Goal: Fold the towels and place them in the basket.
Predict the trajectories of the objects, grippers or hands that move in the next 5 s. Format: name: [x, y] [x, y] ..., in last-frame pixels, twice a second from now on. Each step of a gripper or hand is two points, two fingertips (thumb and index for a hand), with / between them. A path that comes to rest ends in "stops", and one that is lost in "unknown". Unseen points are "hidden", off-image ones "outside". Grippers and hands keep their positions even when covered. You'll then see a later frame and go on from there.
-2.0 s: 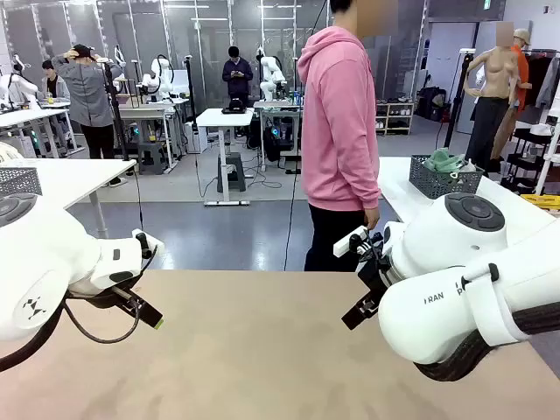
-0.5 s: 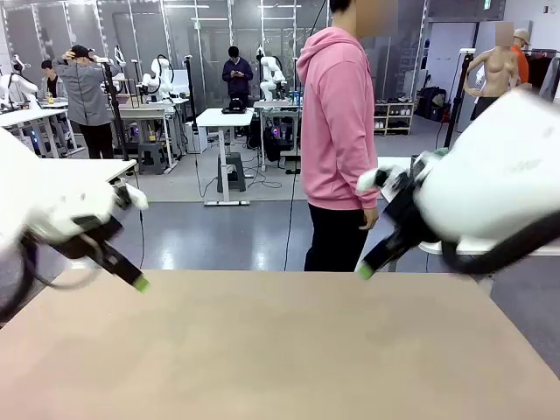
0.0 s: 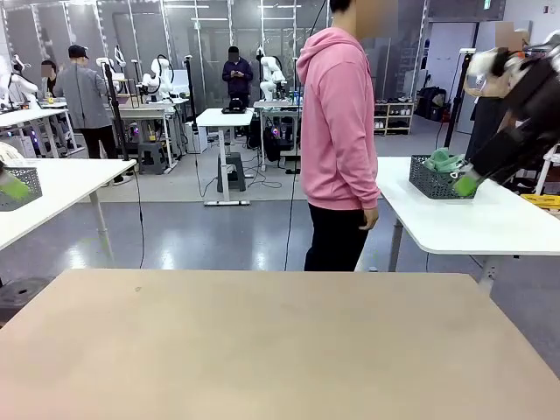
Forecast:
dark gray perforated basket: [444, 178] [444, 178] [440, 177] [430, 174] [433, 142] [441, 118] [442, 114] [431, 148] [443, 180] [478, 203] [513, 208]
light blue towel: hidden hidden hidden hidden hidden [418, 145] [407, 156] stops
green towel: [444, 164] [444, 164] [441, 163] [433, 161] [431, 132] [425, 141] [418, 158] stops
light gray towel: [463, 170] [463, 170] [458, 168] [447, 164] hidden [426, 149] [416, 165] [413, 169] stops
dark green towel: hidden hidden hidden hidden hidden [437, 144] [435, 160] hidden hidden [434, 164] hidden
hand on the left: [376, 222]/[369, 229] [429, 189]/[426, 199] [456, 169]/[455, 180] [445, 167]/[440, 179] [448, 137]/[446, 148] [452, 114]/[454, 123] [453, 110]/[455, 118] [445, 137]/[447, 148] [429, 175]/[429, 185] [383, 217]/[378, 225] [336, 233]/[329, 241]
hand on the right: outside outside [417, 140]/[424, 145] outside outside outside outside outside outside [452, 179]/[459, 181] [471, 183]/[478, 185]
robot's left gripper: [16, 192]/outside outside outside outside stops
robot's right gripper: [495, 180]/[464, 187] outside outside stops

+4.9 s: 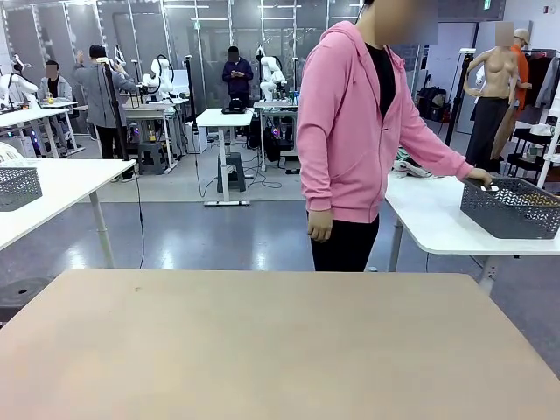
light blue towel: [404, 158] [404, 158] [404, 158] [405, 151] [409, 133] [382, 174] [342, 223] [301, 230] [264, 238] [246, 272] [246, 317]
hand on the left: [328, 234]/[321, 241] [367, 232]/[360, 240] [382, 226]/[373, 235] [374, 231]/[364, 240] [377, 217]/[371, 226] [396, 173]/[392, 184] [335, 180]/[331, 188] [262, 182]/[258, 189] [196, 168]/[190, 176] [167, 178]/[159, 187] [186, 247]/[176, 256]
hand on the right: [483, 183]/[489, 186] [423, 182]/[433, 180] [411, 157]/[418, 157] [409, 134]/[415, 134] [414, 103]/[423, 99] [395, 131]/[404, 131] [378, 195]/[378, 205] [352, 200]/[350, 210] [330, 183]/[333, 192] [321, 195]/[331, 204] [315, 264]/[324, 270]

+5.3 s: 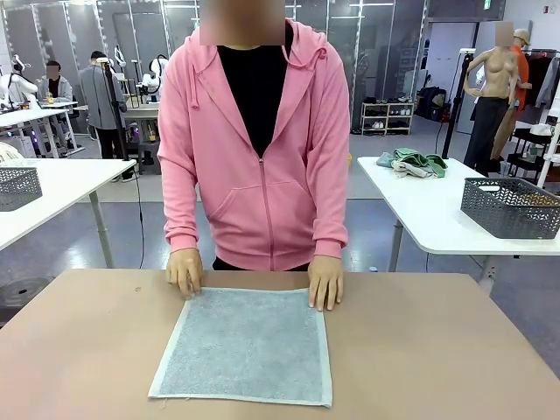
green towel: [417, 161] [417, 161] [417, 161] [417, 161] [417, 161] [417, 161] [417, 161] hidden hidden [411, 142] [415, 135]
hand on the left: [197, 289]/[187, 297] [238, 269]/[231, 277] [290, 244]/[286, 253] [325, 235]/[321, 244] [361, 227]/[355, 234] [389, 220]/[385, 232] [397, 237]/[389, 247] [391, 218]/[383, 228] [385, 200]/[379, 211] outside [417, 160]/[412, 171]
hand on the right: [312, 304]/[320, 310] [327, 275]/[336, 281] [347, 237]/[356, 245] [351, 219]/[357, 226] [355, 201]/[359, 207] outside [401, 147]/[408, 146] [398, 150]/[405, 149] [398, 145]/[404, 143] [404, 123]/[410, 119] [406, 111]/[413, 107]
robot's left gripper: outside outside outside outside [4, 292]/[28, 241] [31, 328]/[56, 274] [30, 328]/[55, 273] [83, 348]/[104, 297] [128, 369]/[143, 324] [142, 393]/[156, 349] [145, 408]/[158, 365]
robot's right gripper: outside outside outside outside/[536, 176] [453, 253]/[461, 307] [410, 288]/[421, 343] [411, 286]/[422, 341] [373, 305]/[385, 359] [340, 329]/[351, 379] [331, 351]/[339, 400] [329, 367]/[336, 414]

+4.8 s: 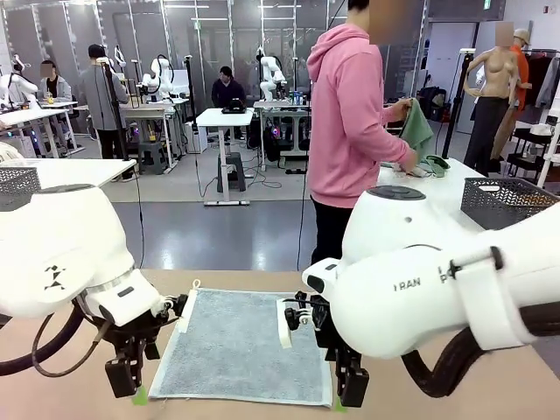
green towel: [416, 132] [415, 140] [415, 147] [411, 152] [419, 159] [449, 139] [439, 177] [426, 191] stops
hand on the left: [415, 159]/[410, 171] [420, 160]/[416, 171] [424, 162]/[421, 172] [420, 158]/[417, 169] [443, 153]/[440, 164] [472, 111]/[472, 119] [437, 165]/[435, 175] [412, 191]/[406, 201] [420, 185]/[414, 195] [435, 181]/[428, 192] [449, 182]/[442, 194]
hand on the right: [405, 108]/[411, 103] [408, 116]/[415, 112] [411, 124]/[419, 121] [408, 128]/[417, 125] [411, 131]/[421, 129] [425, 106]/[434, 101] outside outside outside outside outside
robot's left gripper: [143, 403]/[157, 360] [144, 415]/[158, 372] outside/[156, 382] outside/[159, 386] outside/[158, 382] outside/[161, 382] [157, 408]/[160, 397] [158, 409]/[161, 398] [159, 405]/[160, 403] [159, 402]/[160, 400] [154, 374]/[154, 371]
robot's right gripper: [331, 363]/[339, 410] [327, 370]/[332, 416] [327, 376]/outside [329, 380]/outside [329, 385]/outside [328, 388]/outside [330, 400]/outside [330, 405]/outside [328, 407]/[328, 409] [327, 401]/[327, 404] [321, 369]/[321, 371]

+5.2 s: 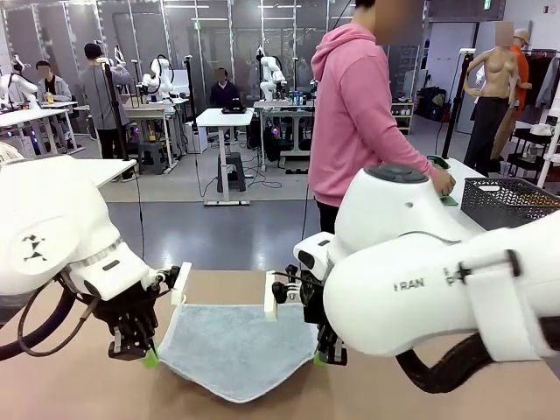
light blue towel: [240, 347] [239, 352] [239, 349] [240, 344] [241, 340] stops
green towel: [424, 194] hidden hidden hidden hidden hidden hidden hidden [431, 215] [437, 218] [443, 222]
robot's left gripper: [156, 364]/[157, 361] [160, 351]/[161, 348] [160, 350]/[161, 347] [170, 309]/[170, 307] [176, 304]/[176, 302] [172, 307]/[173, 305] [176, 306]/[176, 304] [174, 311]/[178, 287] [173, 304]/[175, 282] [172, 306]/[174, 282] [168, 298]/[170, 274]
robot's right gripper: [319, 359]/[319, 362] [315, 353]/[315, 355] [315, 351]/[315, 353] [309, 313]/[309, 315] [311, 301]/[311, 303] [316, 298]/[316, 300] [312, 299]/[312, 301] [313, 285]/[311, 303] [314, 279]/[310, 299] [313, 275]/[308, 302] [318, 272]/[308, 298]

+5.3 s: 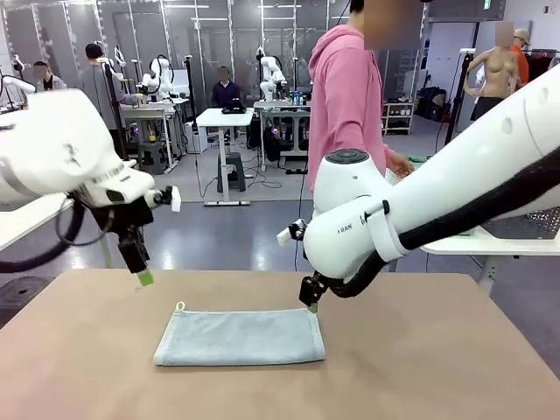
light blue towel: [241, 338] [241, 338] [241, 338] [241, 338] [241, 338] [241, 338] [241, 338] [241, 338] [251, 337] [288, 333] [311, 330]
light gray towel: [413, 169] [410, 165] [407, 160] [409, 147] [409, 136] [411, 148] [406, 157] [398, 170] [394, 176] hidden hidden
hand on the left: outside outside outside outside [430, 150]/[427, 161] [429, 125]/[431, 134] [434, 125]/[437, 135] [432, 146]/[436, 154] [433, 154]/[437, 163] [434, 159]/[436, 168] [435, 162]/[436, 171]
hand on the right: [404, 176]/[413, 171] [401, 163]/[409, 158] [395, 148]/[402, 144] [401, 128]/[409, 123] [407, 113]/[416, 109] outside [414, 123]/[422, 120] [401, 134]/[408, 132] outside outside [400, 145]/[406, 144]
robot's left gripper: [150, 284]/[149, 261] [93, 255]/[83, 231] [61, 268]/[50, 237] [64, 270]/[55, 239] stops
robot's right gripper: [336, 286]/[312, 307] [348, 296]/[314, 311] [342, 310]/[307, 321] [340, 312]/[307, 321] [332, 325]/[299, 327] [322, 333]/[305, 334] [317, 333]/[306, 333] [310, 333]/[308, 333] [320, 331]/[318, 331] [370, 302]/[368, 303] [354, 293]/[351, 293]

